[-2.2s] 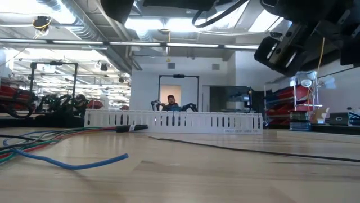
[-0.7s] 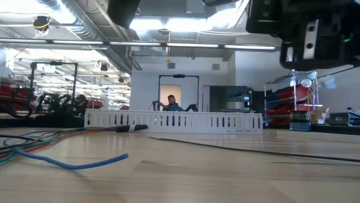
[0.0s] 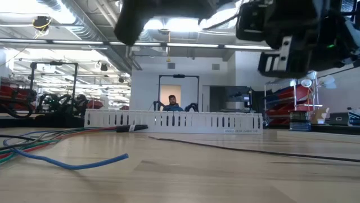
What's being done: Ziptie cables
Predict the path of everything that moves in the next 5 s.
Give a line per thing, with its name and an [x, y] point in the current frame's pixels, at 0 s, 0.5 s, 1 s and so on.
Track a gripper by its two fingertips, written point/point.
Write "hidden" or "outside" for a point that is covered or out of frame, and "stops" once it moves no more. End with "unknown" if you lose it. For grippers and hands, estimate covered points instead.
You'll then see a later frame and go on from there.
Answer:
black looped zip tie: [219, 18] [223, 34] [224, 52] [222, 63] [218, 69] [216, 74] [216, 77] [217, 77] [217, 75] [213, 71] [208, 67]
robot's left gripper: [212, 16]/[212, 16] [215, 31]/[215, 31] [219, 48]/[219, 48] [215, 55]/[215, 55] [210, 64]/[210, 64] [210, 64]/[210, 64] [211, 63]/[211, 63] [211, 63]/[211, 63] [213, 64]/[213, 64] [202, 79]/[202, 79] [191, 93]/[191, 93]
robot's right gripper: outside outside [239, 12]/[239, 12] [265, 26]/[264, 30] [257, 75]/[246, 95] [252, 59]/[241, 77] [233, 20]/[221, 38] [228, 21]/[222, 29] [218, 20]/[218, 20] [221, 9]/[221, 9] [228, 1]/[228, 1]

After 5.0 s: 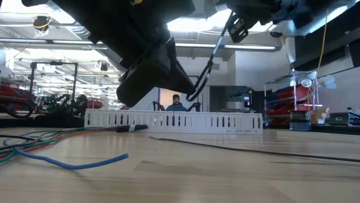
black looped zip tie: [208, 67] [213, 80] [220, 70] [218, 73] [218, 74] [218, 73] [217, 73] [219, 70] [225, 62] [230, 56] [240, 90]
robot's left gripper: [191, 93]/[191, 93] [191, 94]/[191, 94] [191, 93]/[191, 93] [195, 90]/[195, 90] [197, 88]/[197, 88] [196, 88]/[196, 88] [196, 89]/[196, 89] [199, 86]/[199, 86] [196, 88]/[196, 88] [188, 96]/[188, 96] [191, 87]/[191, 88]
robot's right gripper: [228, 1]/[228, 1] outside/[243, 0] [280, 68]/[272, 74] [250, 71]/[241, 77] [221, 75]/[212, 81] [226, 92]/[217, 96] [232, 65]/[222, 71] [225, 57]/[218, 62] [220, 58]/[220, 58] [232, 52]/[232, 52] [239, 84]/[238, 84]

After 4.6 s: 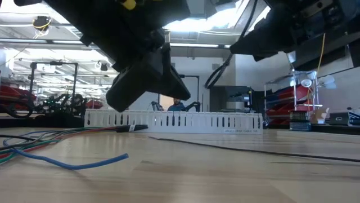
black looped zip tie: [230, 56] [242, 99] [235, 130] [217, 137] stops
black straight zip tie: [259, 151] [259, 151] [259, 151] [259, 151] [259, 151] [191, 151] [203, 97] [211, 64] [217, 45] [203, 64] [190, 84]
robot's left gripper: [189, 95]/[189, 95] [192, 78]/[194, 79] [164, 80]/[167, 78] [171, 108]/[171, 110] [182, 95]/[182, 93] [186, 88]/[186, 85] [213, 54]/[219, 46] [221, 73]/[225, 61] [228, 56]/[229, 34] [222, 47]/[220, 31] [219, 69]/[219, 69]
robot's right gripper: [231, 50]/[231, 50] [241, 90]/[240, 90] [297, 45]/[280, 57] outside outside/[356, 180] outside [302, 74]/[302, 74] [283, 61]/[283, 61] [267, 46]/[267, 46] [262, 41]/[262, 41] [272, 39]/[271, 39]

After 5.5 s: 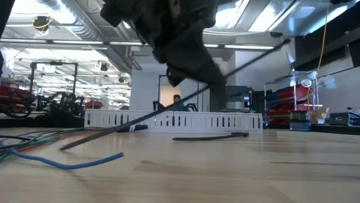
black straight zip tie: [177, 103] [147, 86] [117, 69] hidden [76, 41] hidden hidden hidden [169, 63] [164, 61] [175, 59]
robot's left gripper: [223, 83]/[223, 83] [237, 67]/[238, 67] [243, 54]/[243, 54] outside outside outside outside [202, 8]/[203, 0] [200, 17]/[204, 15] [205, 13]/[205, 13] [208, 4]/[208, 4]
robot's right gripper: outside [349, 47]/[340, 53] [335, 55]/[326, 65] outside outside outside outside outside outside outside [270, 2]/[266, 8]

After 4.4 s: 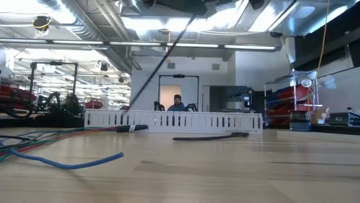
black straight zip tie: [162, 62] [173, 59] [181, 57] [182, 55] [185, 58] [187, 63] [187, 63] [201, 55] [190, 53] [185, 52] [167, 40]
robot's left gripper: [205, 13]/[205, 13] [205, 9]/[205, 9] outside outside outside outside outside outside outside outside outside
robot's right gripper: outside outside outside/[219, 7] outside/[203, 4] [204, 5]/[204, 6] [204, 7]/[204, 7] [204, 7]/[204, 7] outside [247, 28]/[242, 14] [202, 59]/[197, 43] [192, 44]/[188, 26]

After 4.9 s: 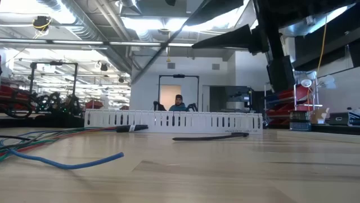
black straight zip tie: [168, 43] [167, 29] [169, 17] [181, 18] [184, 48] [184, 53] [184, 53] [182, 52] [181, 52] [185, 55] [175, 39]
robot's right gripper: [193, 44]/[189, 27] [188, 45]/[182, 21] [192, 44]/[184, 15] [199, 43]/[191, 14] [193, 56]/[185, 29] [179, 70]/[171, 47] [173, 67]/[171, 61] [178, 54]/[177, 52] [188, 71]/[178, 45] [182, 75]/[173, 56] [172, 59]/[171, 58]

